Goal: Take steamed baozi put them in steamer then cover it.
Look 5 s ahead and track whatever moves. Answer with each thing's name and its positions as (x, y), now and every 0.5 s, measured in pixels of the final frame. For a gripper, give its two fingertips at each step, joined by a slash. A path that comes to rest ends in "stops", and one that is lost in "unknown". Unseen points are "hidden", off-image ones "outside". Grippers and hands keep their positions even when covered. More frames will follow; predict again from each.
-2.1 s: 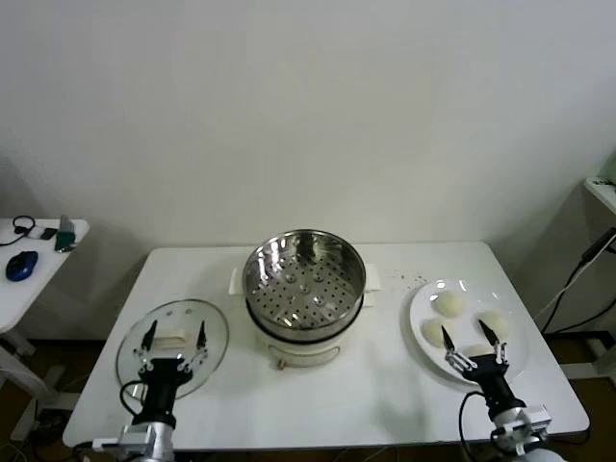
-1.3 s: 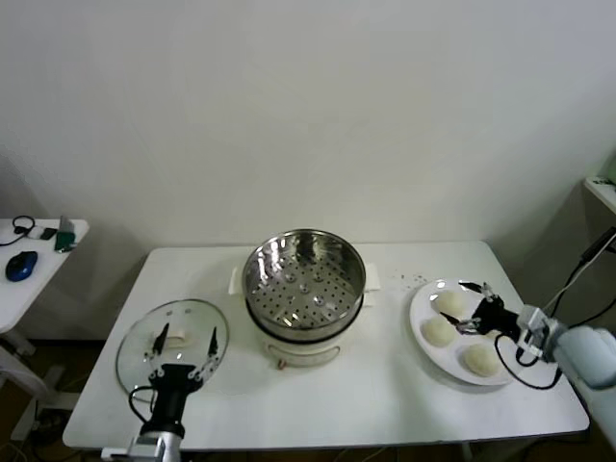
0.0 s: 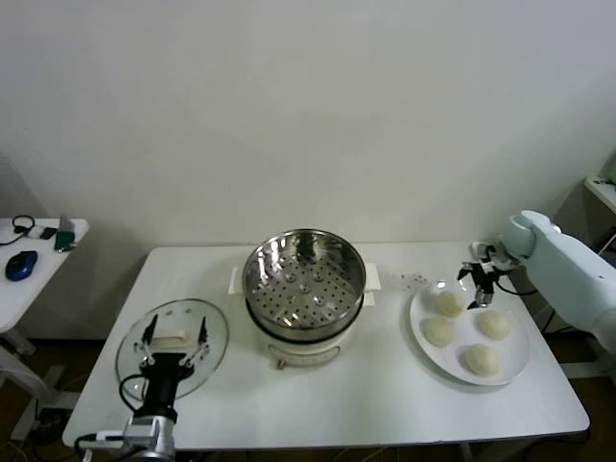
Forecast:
white baozi: (449, 303) (449, 303) (446, 302) (423, 263) (401, 223) (341, 228) (311, 250) (305, 261) stops
robot's right gripper: (457, 281)/(466, 310) (447, 289)/(457, 317) (447, 292)/(455, 314) (437, 267)/(449, 289) (383, 212)/(404, 231) (319, 226)/(347, 235) (296, 251)/(324, 252) (289, 263)/(322, 263) (295, 250)/(329, 251) (348, 212)/(375, 238) (430, 259)/(442, 292)

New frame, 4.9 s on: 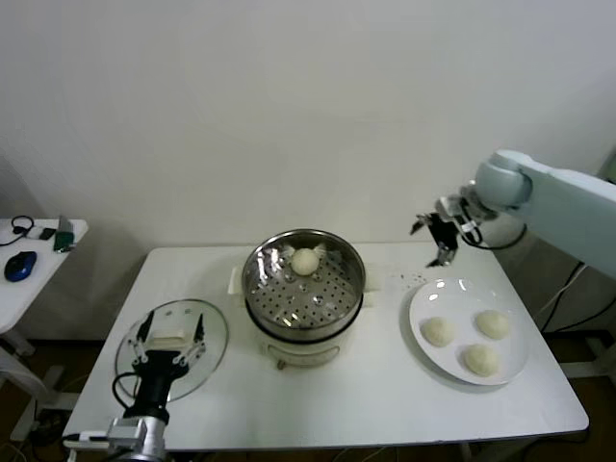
white baozi: (439, 331) (439, 331) (439, 331) (439, 331) (437, 323) (436, 289) (399, 239) (340, 230) (283, 256) (275, 285) (277, 290)
robot's left gripper: (152, 312)/(199, 315) (151, 314)/(199, 316) (150, 316)/(198, 318) (150, 315)/(197, 317) (151, 315)/(198, 317) (153, 315)/(200, 317) (161, 314)/(208, 317) (169, 311)/(215, 316) (166, 310)/(213, 315) stops
robot's right gripper: (421, 244)/(434, 277) (451, 299)/(461, 332) (447, 314)/(455, 346) (438, 316)/(446, 348) (437, 319)/(443, 344) (439, 290)/(443, 314) (401, 215)/(402, 240) (323, 213)/(324, 239) (284, 249)/(287, 275) (278, 275)/(282, 300) (281, 269)/(287, 300)

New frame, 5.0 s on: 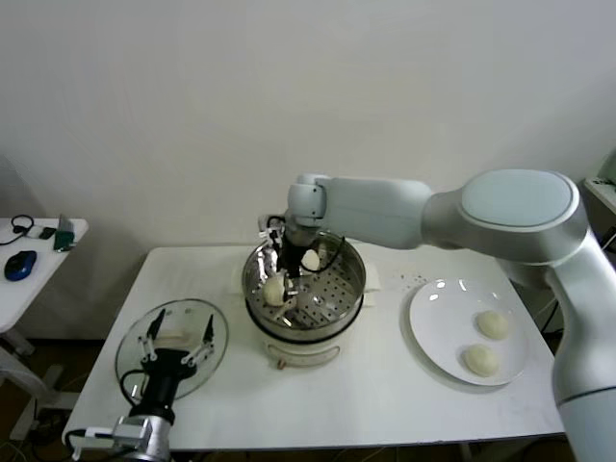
white baozi: (481, 360) (481, 360) (481, 360) (481, 360) (481, 360) (479, 358) (474, 349) (446, 313) (386, 251) (331, 267) (312, 299)
robot's right gripper: (281, 269)/(287, 300) (342, 245)/(353, 277) (436, 276)/(450, 310) (475, 323)/(490, 359) (481, 339)/(496, 374) (475, 342)/(489, 375) (472, 343)/(484, 370) (445, 290)/(464, 314) (372, 233)/(400, 249) (312, 265)/(343, 269) (298, 302)/(330, 300)

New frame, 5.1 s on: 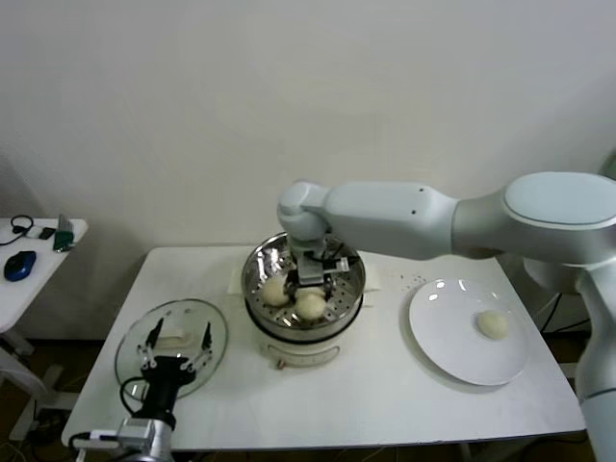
white baozi: (493, 324) (493, 324) (493, 324) (493, 324) (493, 324) (493, 324) (493, 324) (493, 324) (492, 316) (449, 247) (396, 255)
robot's left gripper: (161, 319)/(207, 323) (163, 322)/(208, 325) (163, 321)/(208, 325) (156, 312)/(203, 316) (154, 315)/(201, 319) (156, 319)/(202, 322) (155, 320)/(201, 324) (155, 322)/(201, 325) (157, 323)/(203, 326) (169, 318)/(215, 324) (178, 314)/(223, 320)
robot's right gripper: (297, 306)/(328, 303) (294, 306)/(332, 302) (303, 263)/(341, 271) (387, 222)/(410, 250) (460, 259)/(473, 291) (487, 294)/(500, 326) (491, 305)/(503, 336) (488, 311)/(500, 339) (487, 303)/(496, 327) (444, 233)/(447, 257) (368, 210)/(369, 235)

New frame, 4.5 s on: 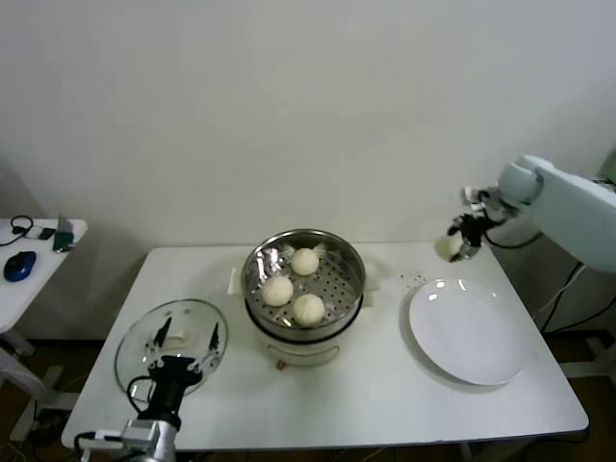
white baozi: (449, 247) (396, 255) (344, 262) (333, 271) (331, 281) stops
robot's left gripper: (169, 318)/(215, 324) (178, 314)/(223, 320) (175, 312)/(221, 319) (174, 313)/(219, 320) (172, 313)/(217, 320) (171, 310)/(217, 317) (170, 305)/(216, 313) (172, 299)/(220, 309) (157, 301)/(195, 322) (160, 319)/(174, 345) (165, 319)/(170, 343)
robot's right gripper: (444, 233)/(447, 257) (368, 210)/(369, 235) (338, 248)/(341, 273) (333, 268)/(338, 294) (333, 264)/(338, 295) (340, 250)/(346, 282) (342, 207)/(334, 242) (392, 175)/(363, 200) (467, 218)/(430, 227) (483, 275)/(446, 280) (486, 292)/(448, 298)

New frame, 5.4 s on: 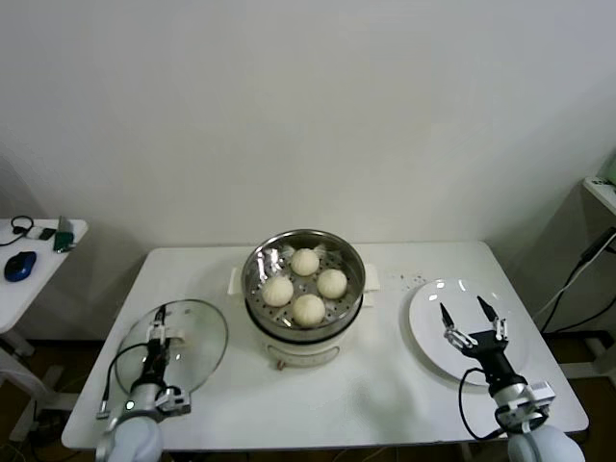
glass lid with white handle: (172, 350) (172, 350) (167, 351) (146, 335) (133, 311) (162, 284) (238, 269) (290, 270) (304, 279) stops
robot's left gripper: (165, 307)/(170, 331) (167, 306)/(171, 324) (170, 315)/(171, 320) (155, 306)/(156, 309) (122, 272)/(123, 275) (152, 243)/(154, 245) (236, 227)/(237, 230) (290, 225)/(290, 227) (306, 235)/(306, 238) (305, 239)/(306, 242) (301, 242)/(301, 245)
robot's right gripper: (479, 296)/(442, 302) (474, 297)/(436, 304) (471, 296)/(434, 303) (472, 289)/(435, 298) (472, 277)/(436, 286) (466, 272)/(431, 282) (477, 276)/(441, 286) (488, 280)/(452, 289) stops

